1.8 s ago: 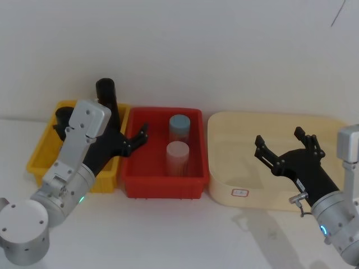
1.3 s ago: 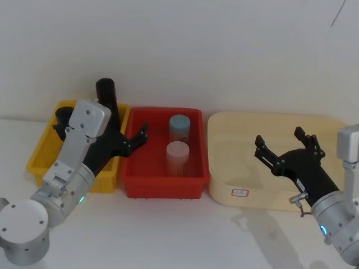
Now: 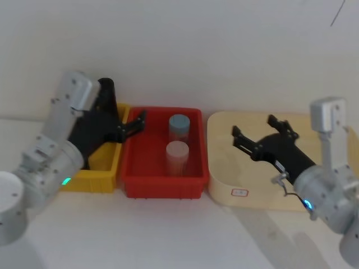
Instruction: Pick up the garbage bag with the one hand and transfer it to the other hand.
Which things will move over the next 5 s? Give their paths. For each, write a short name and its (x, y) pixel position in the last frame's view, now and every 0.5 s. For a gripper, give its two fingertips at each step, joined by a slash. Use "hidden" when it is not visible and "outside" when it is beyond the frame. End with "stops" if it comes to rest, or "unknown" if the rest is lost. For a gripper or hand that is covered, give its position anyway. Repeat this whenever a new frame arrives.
robot's left gripper: (111, 90)/(146, 111) (63, 96)/(98, 116) (33, 117)/(66, 133) (33, 121)/(64, 135) (52, 122)/(81, 134) (68, 116)/(96, 127) (79, 115)/(97, 122) (82, 115)/(96, 121) stops
robot's right gripper: (233, 126)/(267, 115) (195, 113)/(227, 100) (174, 114)/(205, 100) (167, 118)/(197, 103) (161, 122)/(191, 107) (159, 126)/(188, 111) (162, 133)/(190, 118) (158, 142)/(185, 127) (161, 150)/(186, 135) (163, 158)/(188, 143) (166, 159)/(184, 148)

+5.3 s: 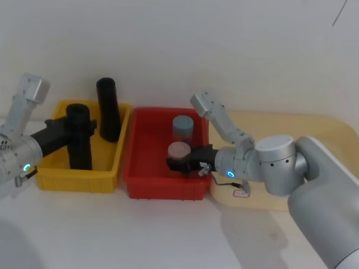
black garbage bag roll: (79, 139) (84, 125) (104, 90) (149, 58) (204, 49) (261, 61) (276, 66) (278, 66) stops
pink-lidded toothpick jar: (179, 160) (182, 151) (196, 127) (234, 112) (283, 117) (291, 166) (305, 169) stops
robot's left gripper: (83, 115)/(96, 120) (86, 102)/(100, 108) (106, 61)/(120, 69) (154, 26)/(168, 35) (214, 20)/(227, 29) (274, 33)/(285, 41) (289, 37)/(301, 46) (294, 39)/(305, 47) stops
robot's right gripper: (167, 159)/(183, 149) (169, 149)/(186, 139) (181, 122)/(200, 111) (220, 108)/(242, 97) (270, 114)/(295, 106) (316, 130)/(358, 122) (342, 137)/outside (325, 132)/outside (293, 123)/(334, 110) (257, 107)/(294, 90) (227, 86)/(262, 65)

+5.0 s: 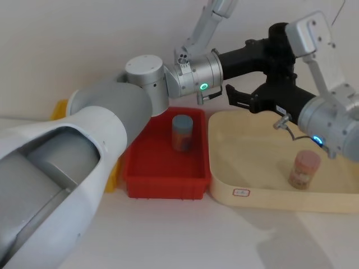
robot's right gripper: (227, 86)/(262, 65) (227, 80)/(262, 59) (241, 88)/(277, 67) (258, 102)/(295, 82) (267, 108)/(304, 91) (270, 102)/(306, 87) (263, 97)/(298, 82) (261, 92)/(293, 78) (267, 88)/(285, 80) stops

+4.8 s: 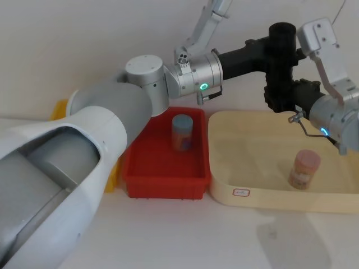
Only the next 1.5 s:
black garbage bag roll: (280, 67) (291, 67) (316, 110) (335, 144)
robot's right gripper: (267, 87)/(284, 80) (277, 87)/(295, 80) (308, 89)/(328, 86) (320, 95)/(357, 93)

